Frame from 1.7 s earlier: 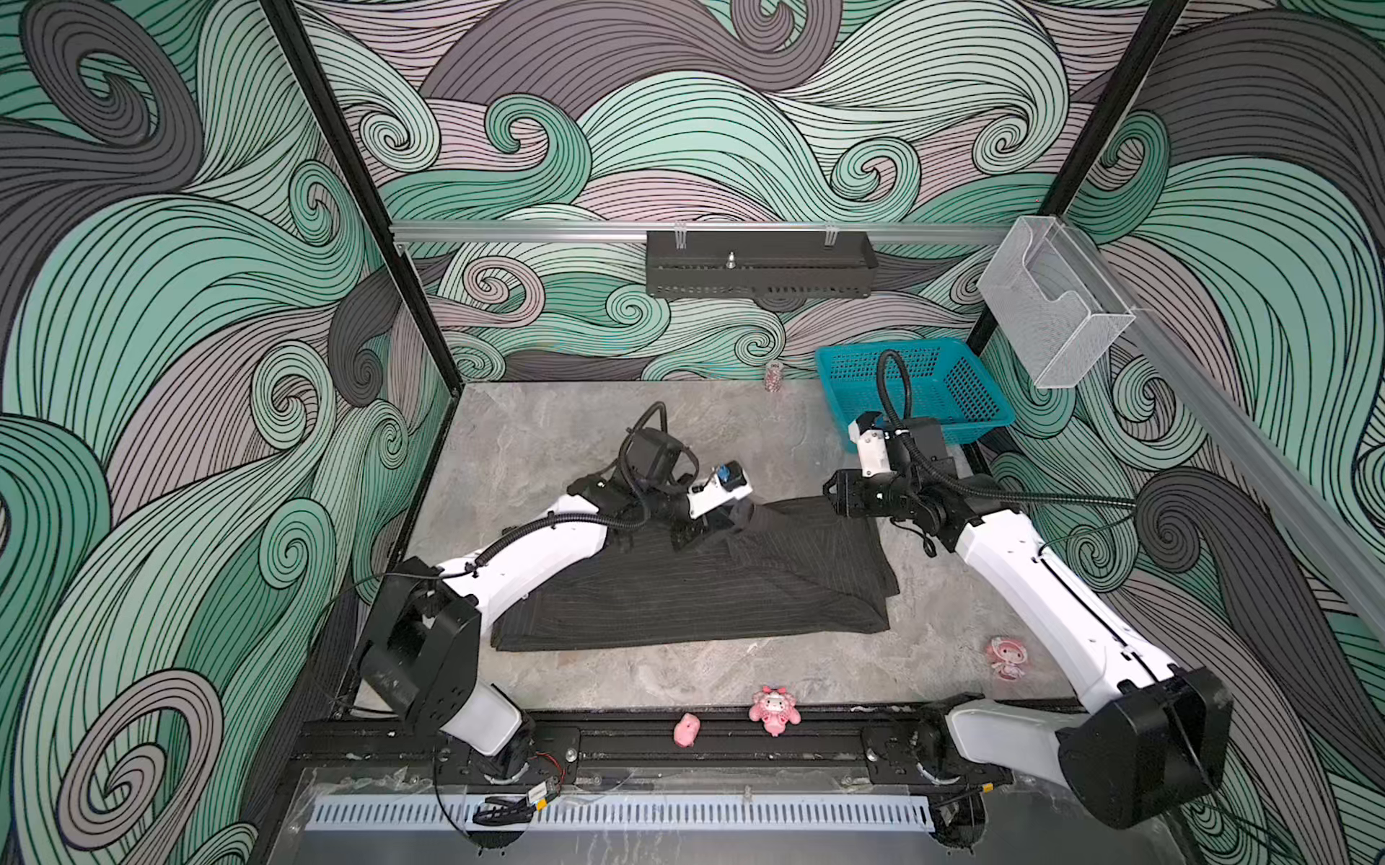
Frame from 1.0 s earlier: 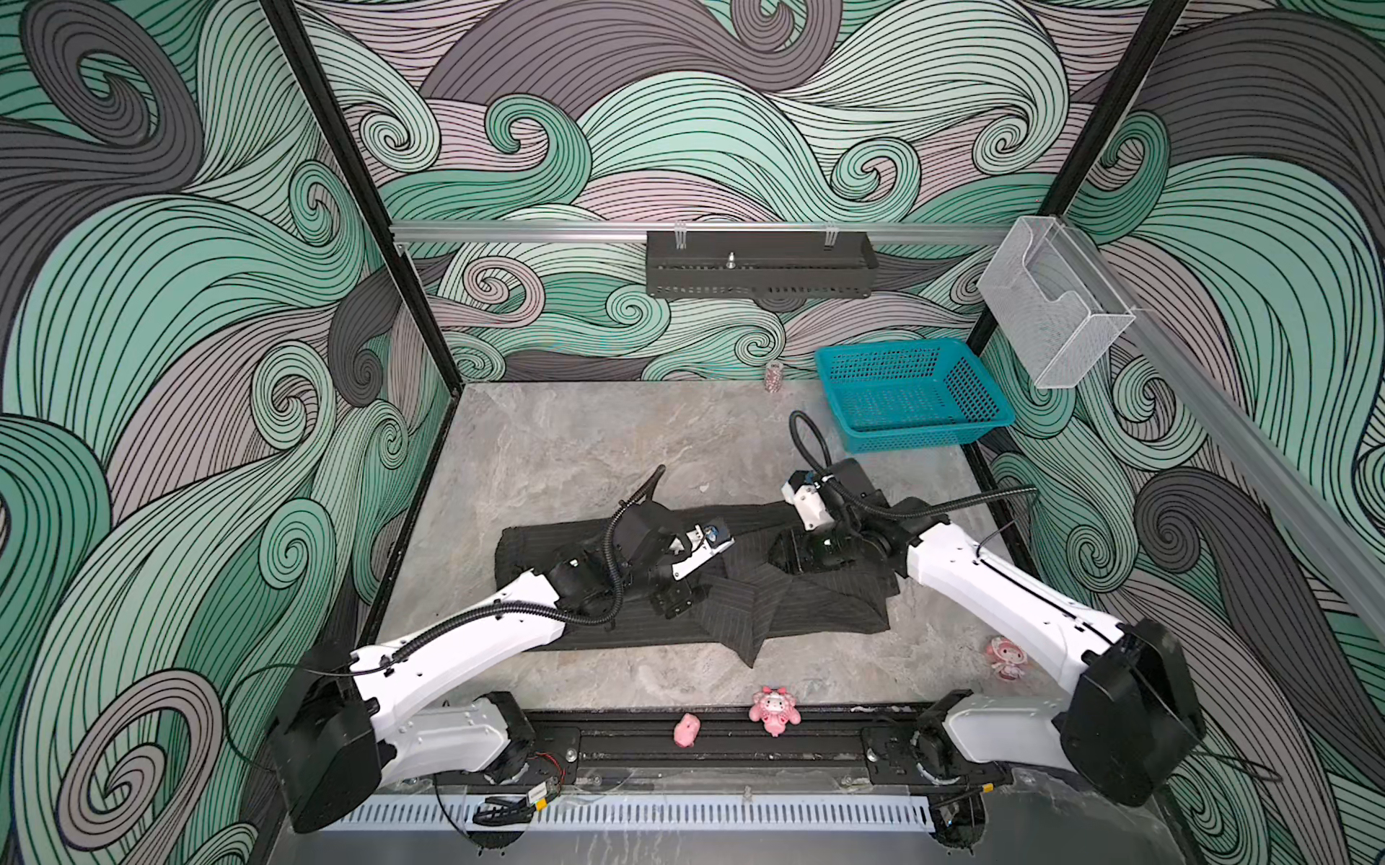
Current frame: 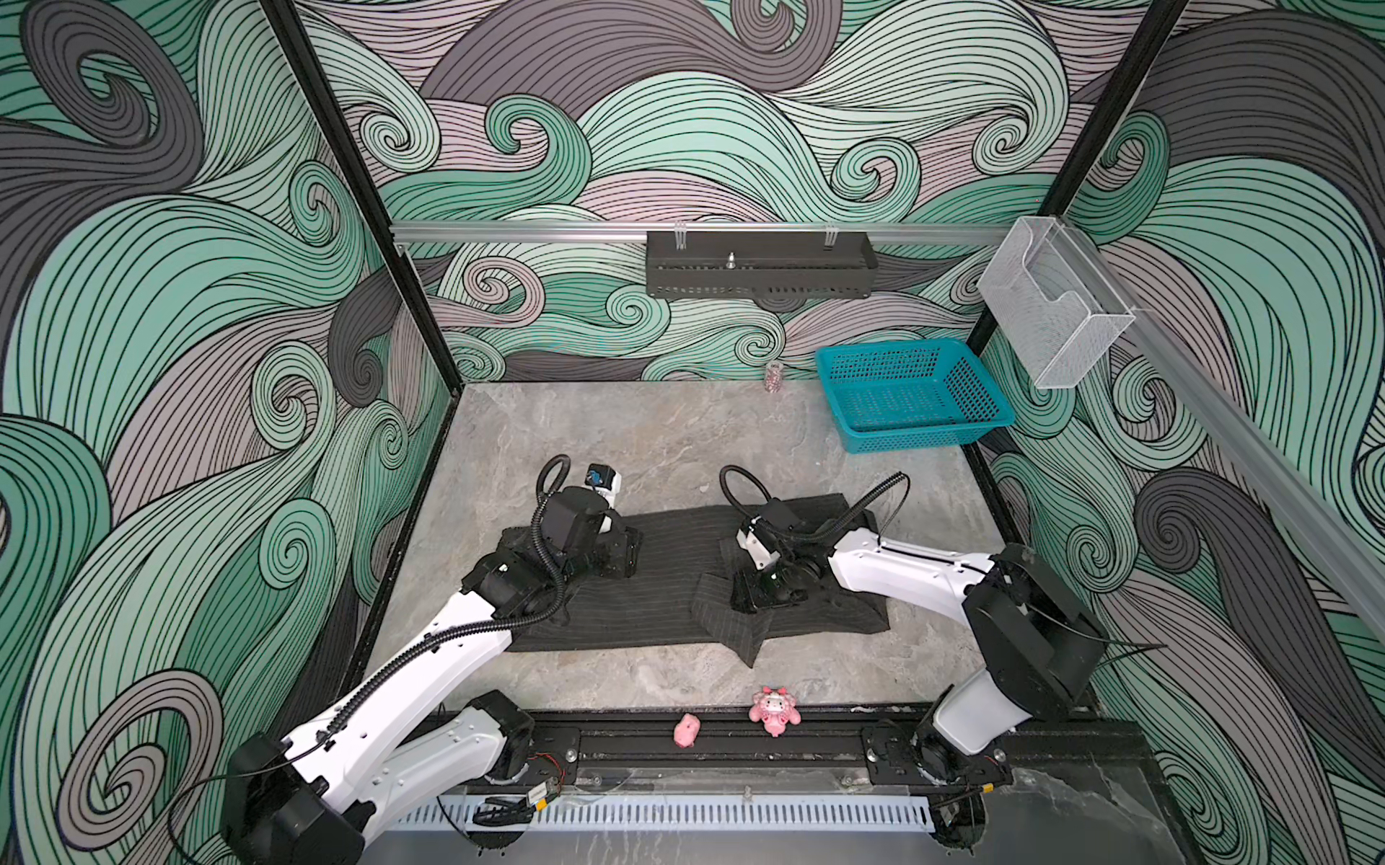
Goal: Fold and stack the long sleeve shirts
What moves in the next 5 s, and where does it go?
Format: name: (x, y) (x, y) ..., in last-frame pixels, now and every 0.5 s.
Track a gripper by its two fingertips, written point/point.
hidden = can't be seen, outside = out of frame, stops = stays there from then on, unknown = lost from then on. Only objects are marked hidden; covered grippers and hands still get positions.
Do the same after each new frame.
robot's left gripper: (604, 529)/(641, 535) (599, 527)/(636, 533) (562, 508)/(591, 496) (550, 520)/(580, 501) (622, 570)/(649, 555) (621, 584)/(646, 571) (636, 571)/(651, 563) (650, 559)/(652, 558) (664, 536)/(665, 537) (659, 584)/(659, 585) (674, 577)/(674, 578)
robot's right gripper: (733, 606)/(758, 602) (740, 587)/(741, 586) (725, 512)/(726, 512) (651, 585)/(678, 569) (751, 541)/(783, 535) (767, 542)/(799, 537) (778, 542)/(809, 538) (784, 544)/(815, 541) (803, 526)/(832, 532) (788, 498)/(808, 502) (814, 513)/(819, 514)

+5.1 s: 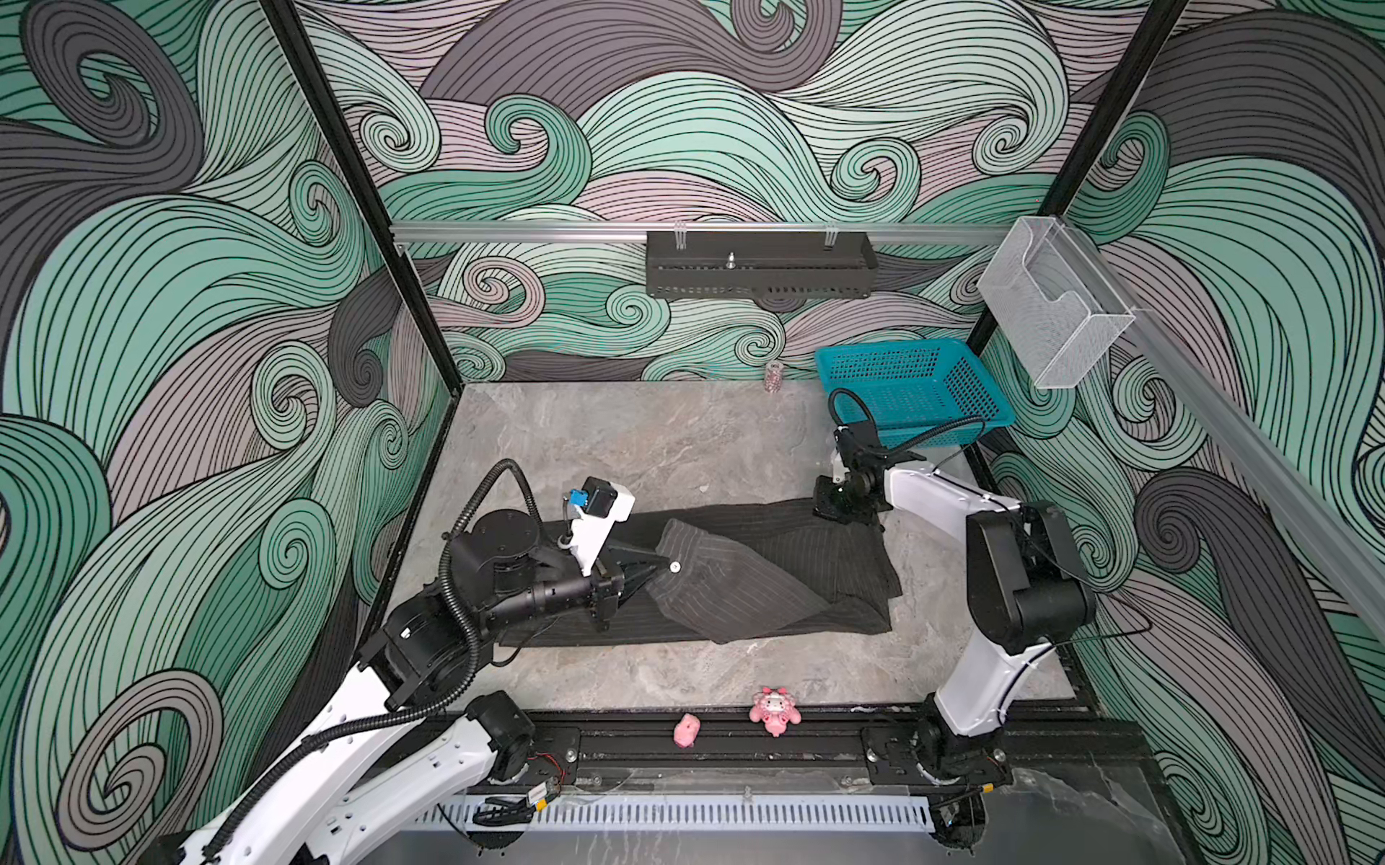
dark pinstriped long sleeve shirt: (701, 573) (701, 567) (701, 569) (701, 571) (701, 573) (701, 573) (700, 572) (691, 563) (659, 544) (658, 554) (670, 545)
robot's left gripper: (669, 560)/(670, 560) (591, 511)/(592, 511) (545, 520)/(546, 519) (523, 538)/(525, 537) (515, 555)/(516, 554) (513, 528)/(538, 509) (578, 555)/(594, 545) (575, 577)/(585, 567) (587, 588)/(593, 579) (573, 546)/(594, 524) (566, 579)/(599, 557)
robot's right gripper: (820, 512)/(822, 512) (835, 512)/(836, 512) (837, 511)/(838, 511) (840, 512)/(841, 512) (841, 512)/(841, 513) (832, 495)/(844, 498) (825, 573)/(839, 579) (798, 534)/(807, 538) (741, 467)/(750, 467) (744, 431)/(767, 432) (755, 494)/(788, 505)

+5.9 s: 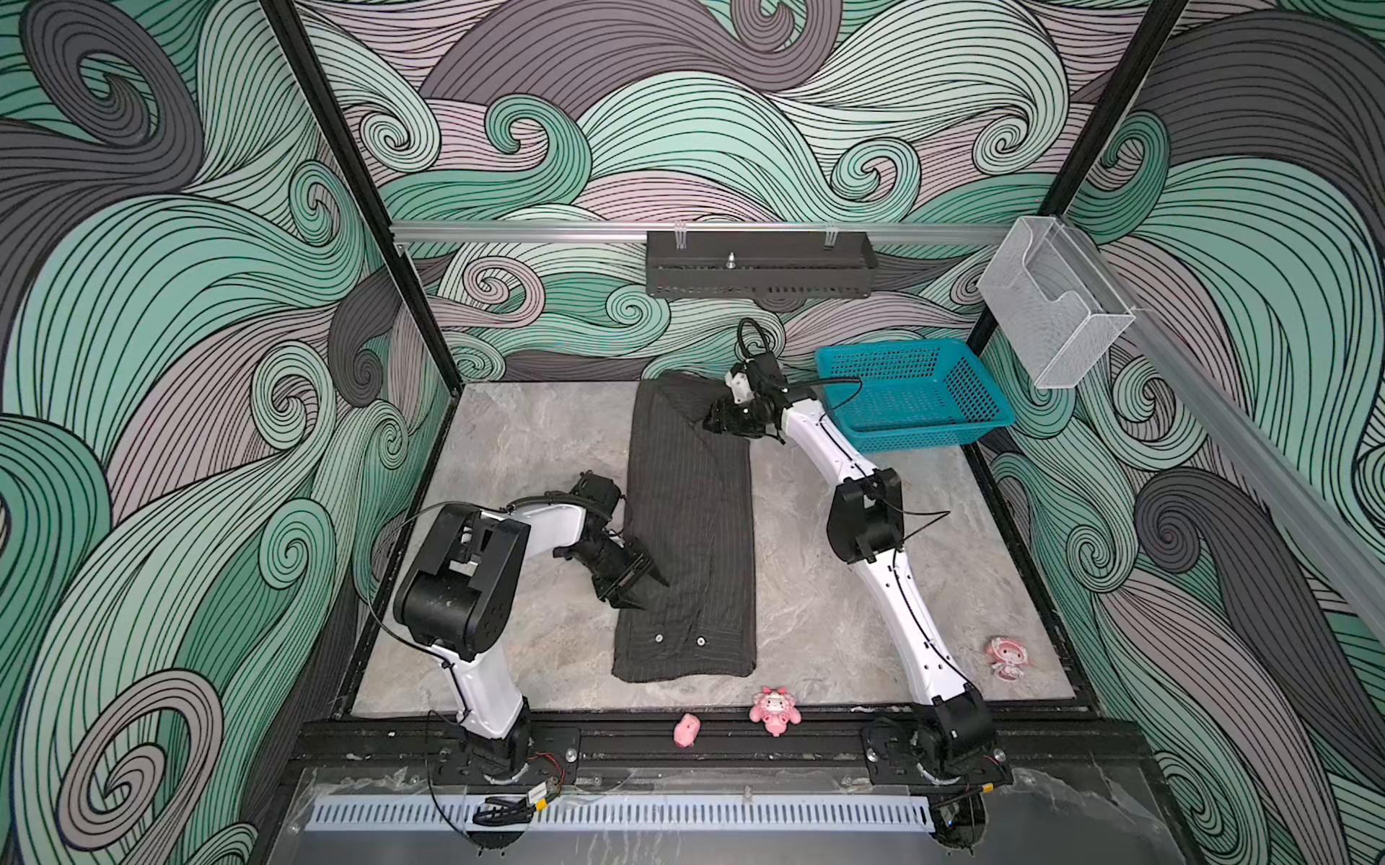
dark pinstriped long sleeve shirt: (690, 530) (692, 530) (692, 530) (692, 530) (692, 530) (692, 534) (692, 547) (695, 504) (696, 489) (697, 474) (697, 471)
robot's left gripper: (646, 608)/(668, 586) (619, 573)/(649, 552) (590, 665)/(619, 640) (608, 679)/(631, 655) (628, 665)/(642, 649) (640, 659)/(640, 658) (637, 673)/(638, 673) (655, 582)/(656, 581) (656, 517)/(657, 516) (656, 484)/(657, 484) (657, 488)/(660, 483)
robot's right gripper: (706, 423)/(732, 427) (748, 413)/(781, 421) (763, 599)/(799, 608) (746, 642)/(778, 656) (731, 646)/(756, 659) (736, 664)/(737, 664) (745, 668)/(746, 669) (738, 582)/(739, 582) (738, 515)/(738, 516) (733, 479)/(734, 480) (737, 492)/(738, 493)

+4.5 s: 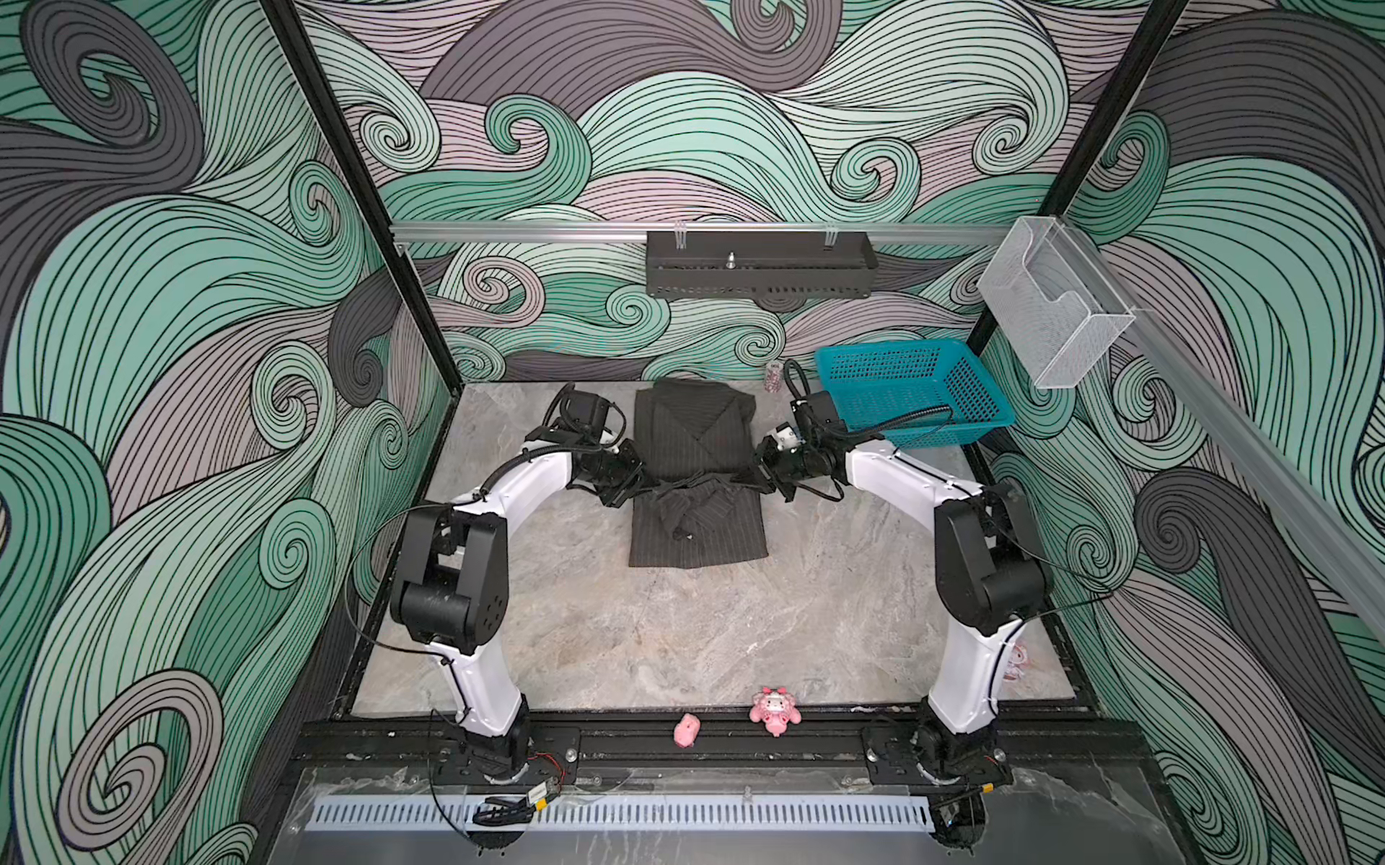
robot's left gripper: (656, 484)/(657, 484) (657, 488)/(660, 483) (638, 460)/(656, 438) (657, 539)/(663, 534) (667, 550)/(669, 548) (667, 546)/(670, 544) (684, 519)/(691, 513) (721, 516)/(728, 512) (699, 463)/(705, 460) (685, 455)/(700, 446) (645, 501)/(661, 490)
robot's right gripper: (733, 479)/(734, 480) (737, 492)/(738, 493) (742, 448)/(760, 468) (735, 500)/(739, 503) (727, 507)/(728, 507) (703, 435)/(705, 438) (729, 449)/(733, 453) (759, 452)/(763, 456) (763, 456)/(768, 460) (737, 474)/(749, 483) (696, 489)/(710, 499)

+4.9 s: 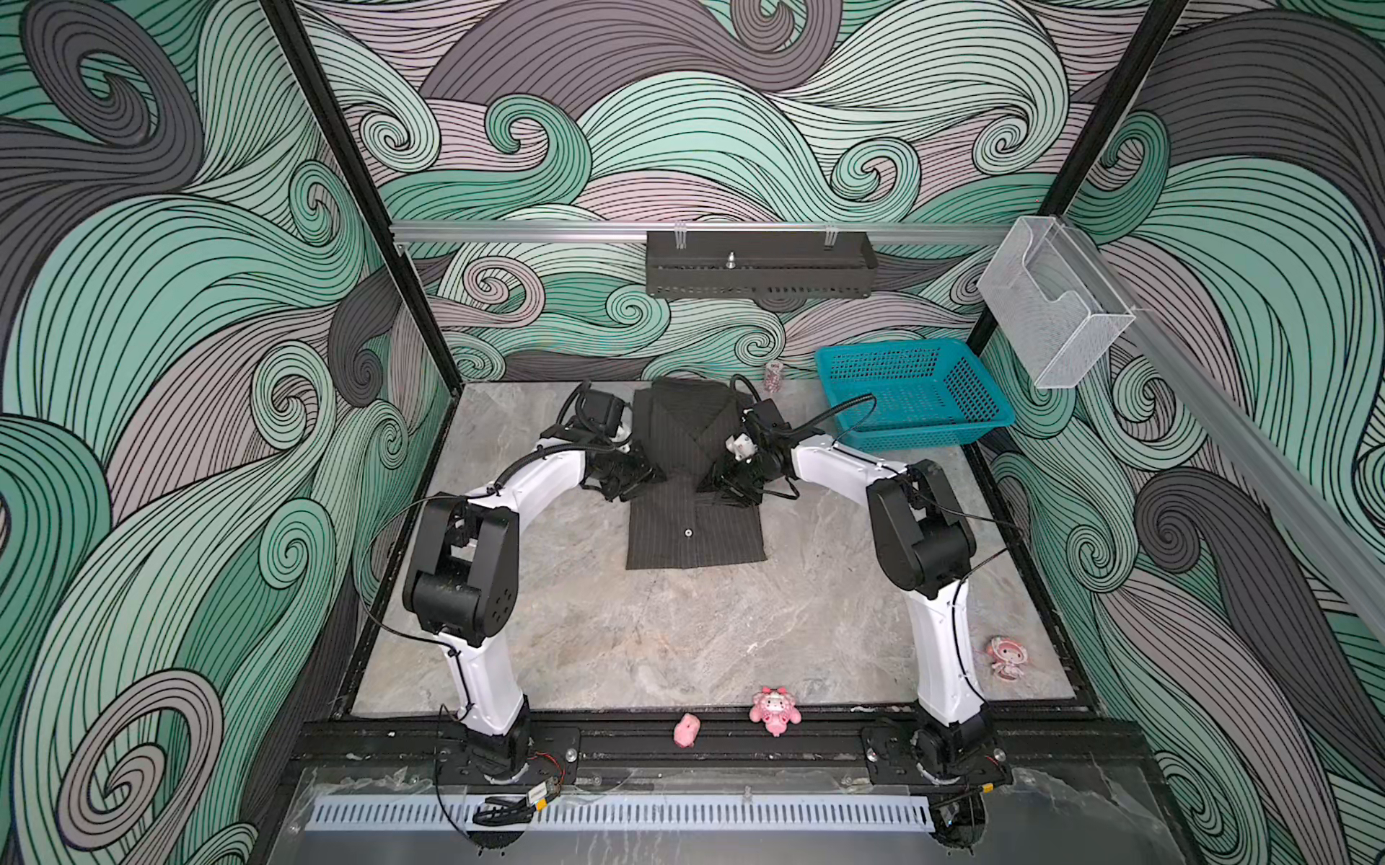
dark pinstriped long sleeve shirt: (695, 476) (695, 476) (695, 476) (695, 476) (695, 476) (702, 502) (712, 536) (713, 542) (716, 552) (716, 553) (706, 556)
robot's left gripper: (650, 488)/(666, 477) (632, 495)/(647, 484) (619, 504)/(634, 492) (650, 514)/(667, 503) (686, 546)/(700, 537) (640, 545)/(657, 534) (614, 516)/(637, 504) (619, 583)/(640, 569) (603, 549)/(629, 534) (560, 543)/(585, 523) (554, 551)/(576, 528)
robot's right gripper: (699, 489)/(714, 499) (681, 464)/(693, 475) (681, 473)/(692, 483) (699, 428)/(715, 433) (719, 449)/(733, 451) (731, 511)/(747, 512) (731, 517)/(753, 518) (761, 528)/(779, 530) (755, 551)/(781, 552) (695, 527)/(721, 533) (669, 536)/(694, 542)

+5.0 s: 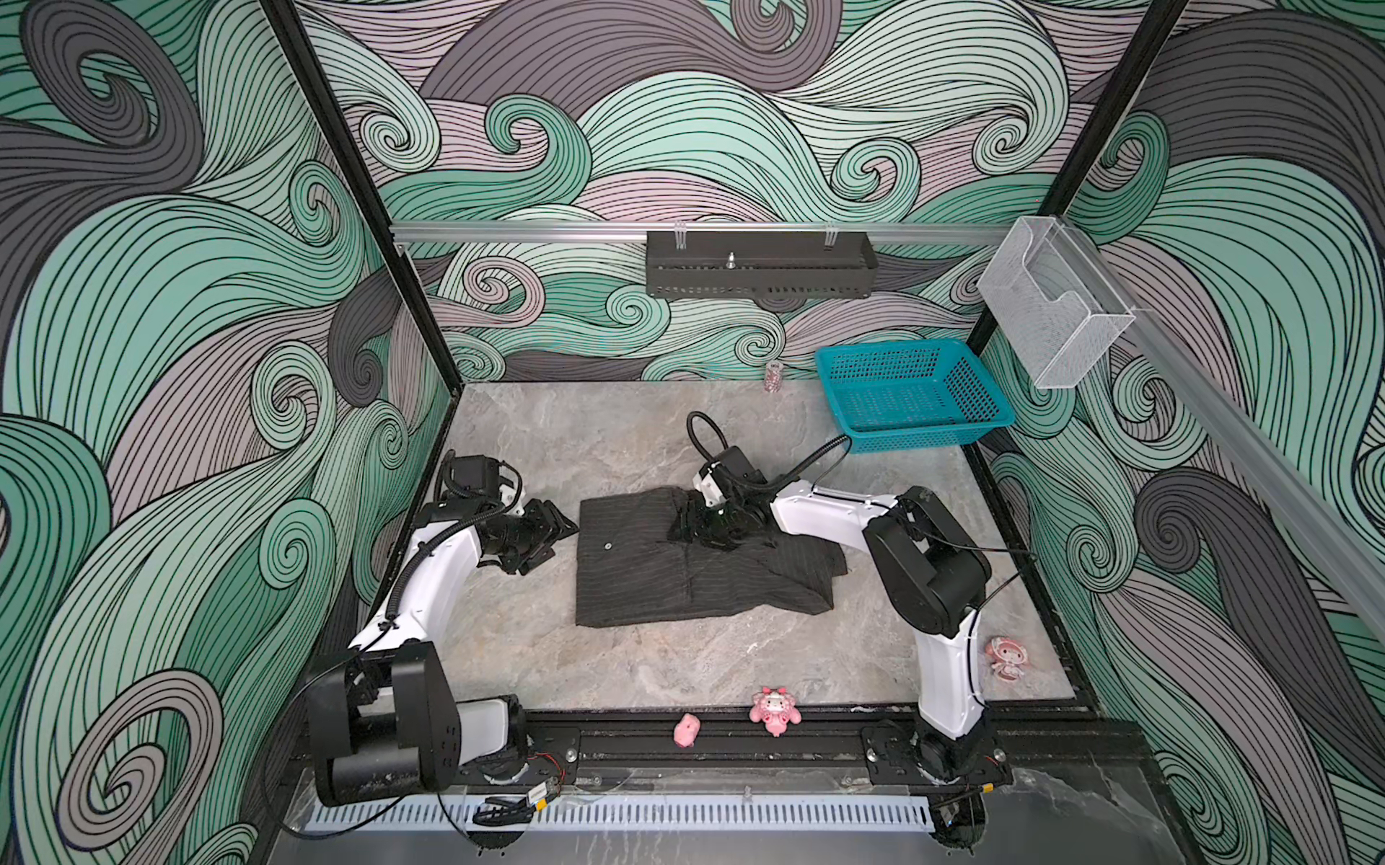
dark pinstriped long sleeve shirt: (706, 556) (697, 558) (708, 559) (725, 563) (749, 562) (759, 564) (754, 570) (734, 567) (715, 565) stops
robot's left gripper: (554, 551)/(576, 528) (552, 550)/(573, 527) (558, 571)/(578, 546) (574, 584)/(594, 559) (583, 579)/(603, 556) (614, 576)/(635, 555) (633, 576)/(653, 555) (647, 577)/(659, 565) (635, 549)/(636, 548) (672, 539)/(673, 537) (679, 553)/(680, 552)
robot's right gripper: (669, 536)/(694, 542) (659, 537)/(677, 543) (673, 535)/(674, 535) (705, 555)/(706, 555) (723, 534)/(724, 534) (761, 550)/(763, 550) (757, 559)/(758, 559) (748, 560)/(749, 560) (715, 560)/(716, 560) (670, 561)/(670, 561) (680, 553)/(695, 561)

